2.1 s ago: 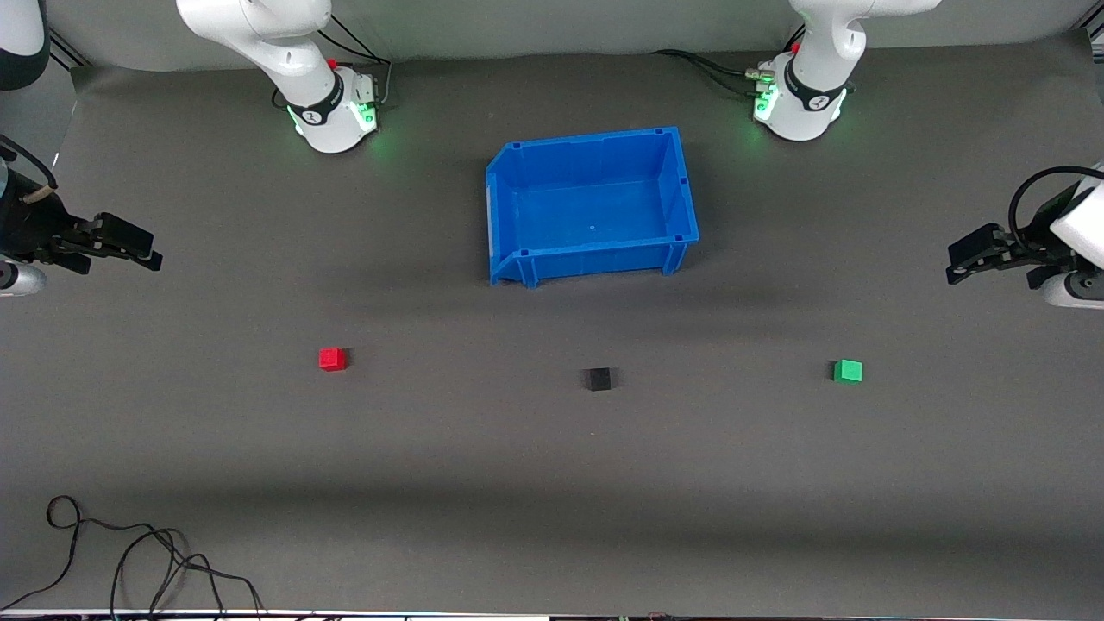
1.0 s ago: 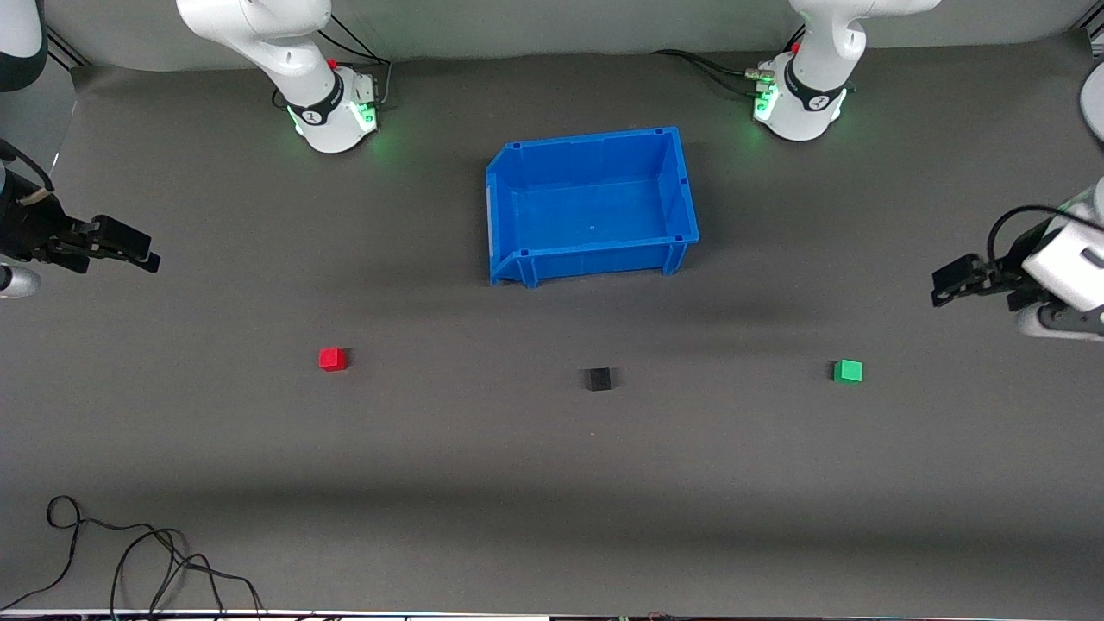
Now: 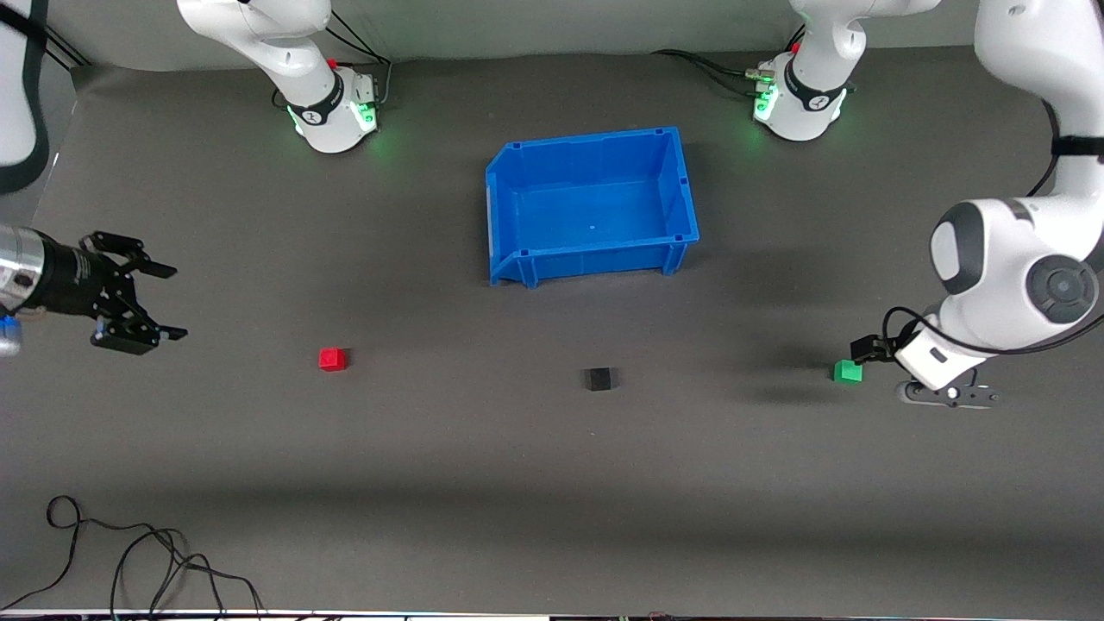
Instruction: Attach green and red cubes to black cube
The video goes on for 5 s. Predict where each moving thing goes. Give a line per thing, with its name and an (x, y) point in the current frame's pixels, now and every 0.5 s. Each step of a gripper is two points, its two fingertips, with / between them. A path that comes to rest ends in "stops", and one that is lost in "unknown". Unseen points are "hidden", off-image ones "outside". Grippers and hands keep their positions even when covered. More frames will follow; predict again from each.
red cube: (333, 359) (333, 359) (333, 359) (333, 359) (333, 359) (333, 360) (331, 370) (326, 376) (376, 375) (468, 368) (507, 377)
green cube: (847, 371) (847, 371) (847, 371) (847, 371) (847, 371) (847, 371) (845, 372) (840, 378) (775, 379) (701, 379) (668, 377)
robot's left gripper: (858, 360)/(911, 363) (842, 365)/(889, 369) (831, 373)/(873, 378) (828, 379)/(868, 383) (825, 379)/(862, 383) (831, 381)/(856, 384) (836, 384)/(856, 386) (834, 395)/(853, 388) (774, 396)/(784, 379) (705, 396)/(707, 376) (655, 396)/(651, 377)
robot's right gripper: (174, 276)/(183, 332) (228, 321)/(228, 375) (291, 343)/(289, 389) (317, 347)/(315, 390) (334, 347)/(332, 390) (333, 350)/(331, 389) (335, 362)/(335, 380) (331, 369)/(330, 388) (382, 368)/(381, 389) (475, 360)/(473, 380) (531, 367)/(530, 388)

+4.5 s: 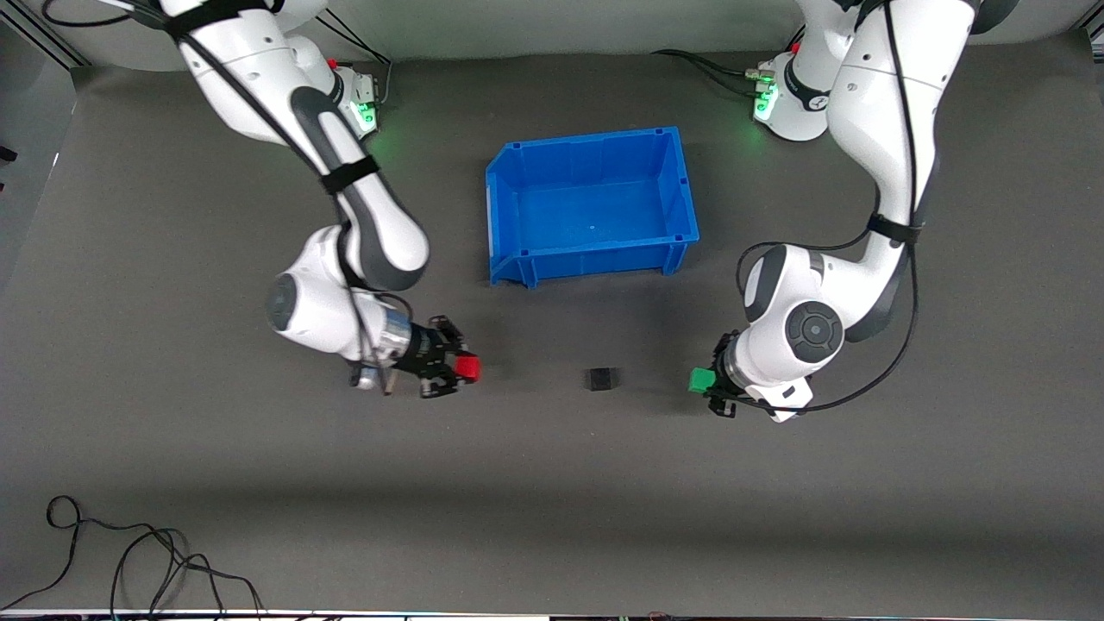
red cube: (466, 367) (505, 377) (544, 386) (560, 387) (569, 385) (578, 383) stops
green cube: (702, 379) (670, 377) (637, 375) (627, 374) (625, 374) stops
robot's left gripper: (708, 396)/(710, 376) (657, 397)/(653, 378) (639, 388)/(636, 369) (630, 382)/(627, 364) (629, 382)/(626, 363) (628, 387)/(625, 368) (628, 390)/(625, 371) (630, 396)/(626, 371) (640, 416)/(638, 370) (710, 404)/(727, 354) (823, 382)/(865, 345)
robot's right gripper: (471, 360)/(469, 381) (529, 367)/(529, 387) (551, 384)/(550, 404) (573, 378)/(572, 397) (581, 378)/(580, 396) (582, 377)/(581, 396) (582, 375)/(582, 397) (582, 364)/(580, 408) (563, 369)/(563, 414) (508, 364)/(516, 412) (415, 351)/(435, 399)

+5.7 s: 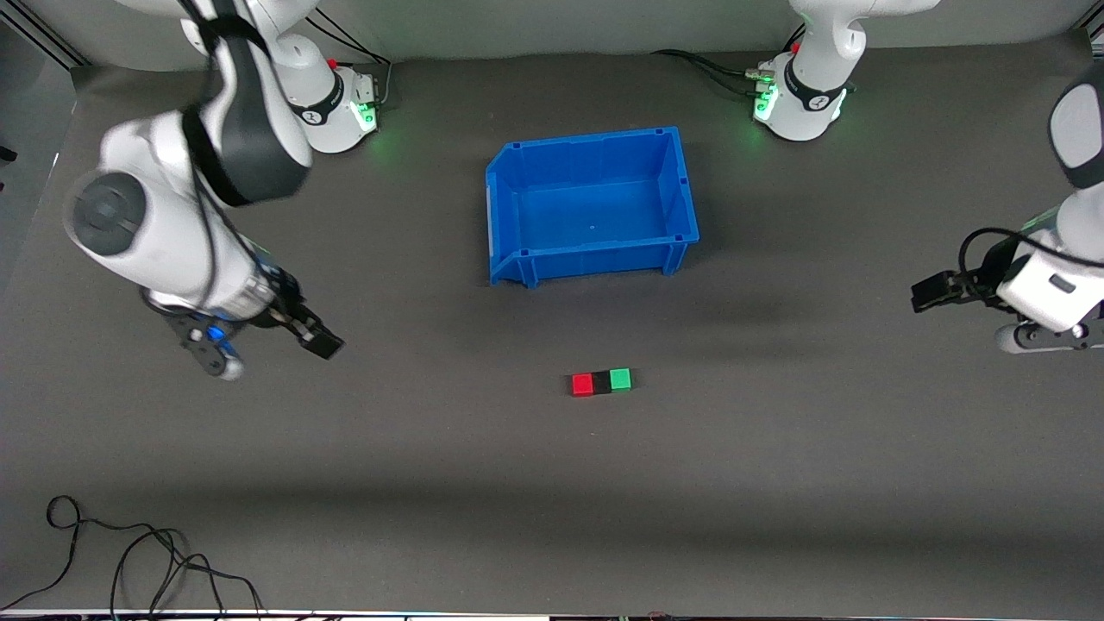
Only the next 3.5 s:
robot's left gripper: (919, 305)/(985, 300) (954, 272)/(1028, 274) (966, 272)/(1041, 273) stops
robot's right gripper: (299, 305)/(334, 345) (176, 274)/(226, 299) (94, 274)/(156, 281) (87, 259)/(154, 257) stops

